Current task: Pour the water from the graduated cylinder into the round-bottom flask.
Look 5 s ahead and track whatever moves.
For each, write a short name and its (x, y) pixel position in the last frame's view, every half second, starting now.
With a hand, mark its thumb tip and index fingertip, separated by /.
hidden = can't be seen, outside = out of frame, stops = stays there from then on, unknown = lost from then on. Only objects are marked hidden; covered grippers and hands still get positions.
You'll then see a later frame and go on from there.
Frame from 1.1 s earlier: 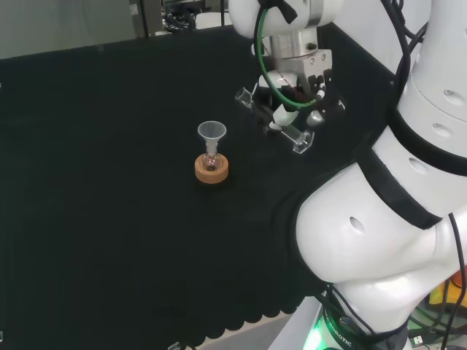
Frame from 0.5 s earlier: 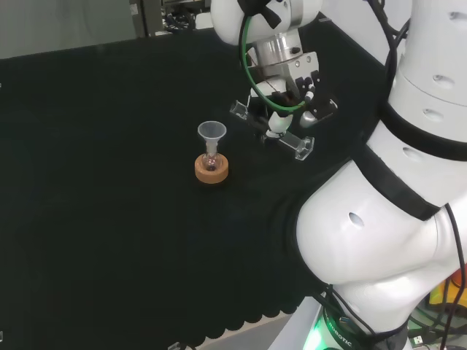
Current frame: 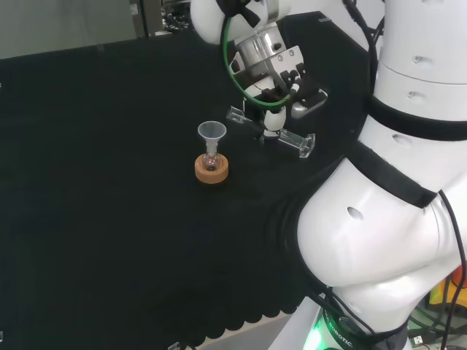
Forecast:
white and black robot hand: (263, 140)/(250, 125) (260, 142)/(246, 128) (258, 143)/(244, 130) (258, 142)/(244, 129) stops

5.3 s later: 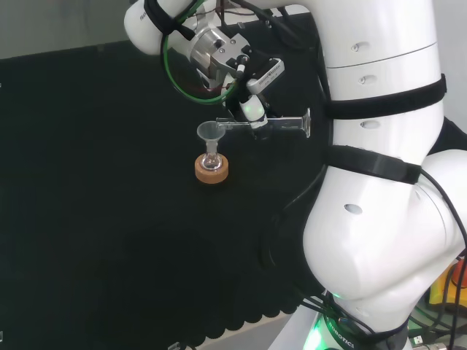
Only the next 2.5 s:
clear graduated cylinder: (263, 123) (263, 123) (261, 122) (260, 119) (260, 112) (258, 103)
white and black robot hand: (257, 136)/(242, 125) (256, 136)/(242, 125) (254, 135)/(240, 124) (252, 132)/(239, 120) (251, 123)/(239, 109) (247, 113)/(240, 96)

